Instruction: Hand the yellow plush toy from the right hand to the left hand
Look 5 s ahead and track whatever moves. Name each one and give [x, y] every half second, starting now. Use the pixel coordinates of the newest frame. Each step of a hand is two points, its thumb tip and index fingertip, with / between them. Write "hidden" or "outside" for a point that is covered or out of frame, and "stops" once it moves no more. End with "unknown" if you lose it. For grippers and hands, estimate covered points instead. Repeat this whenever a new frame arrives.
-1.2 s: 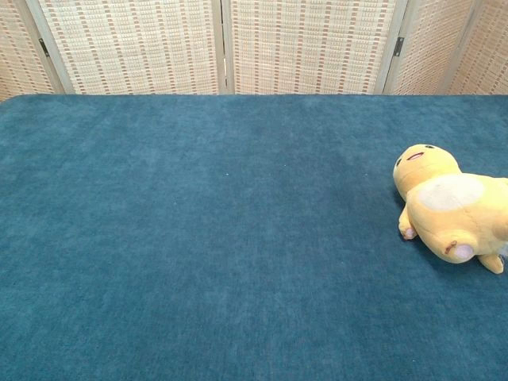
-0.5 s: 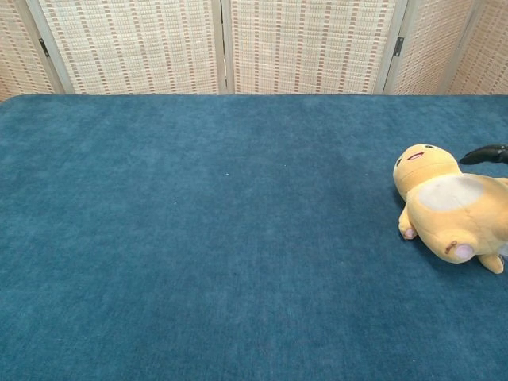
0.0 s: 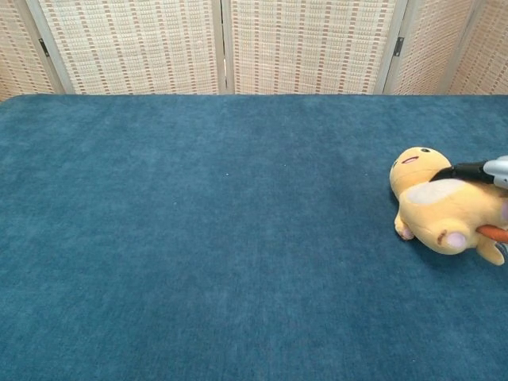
yellow plush toy: [447, 202] [301, 182] [191, 233] [199, 241] [200, 241] [200, 241] [191, 237] [94, 206] [23, 224] [35, 237] [37, 238]
right robot hand: [477, 229]/[431, 183] [323, 198]/[284, 145] [213, 248]/[166, 193] [282, 264]/[207, 167] outside outside outside outside outside outside outside
left robot hand: outside outside outside outside [18, 256]/[83, 141] [163, 277]/[233, 177] [218, 250]/[246, 206] [151, 196]/[150, 169] [74, 208]/[72, 185] [81, 219]/[106, 151] [74, 222]/[109, 138]

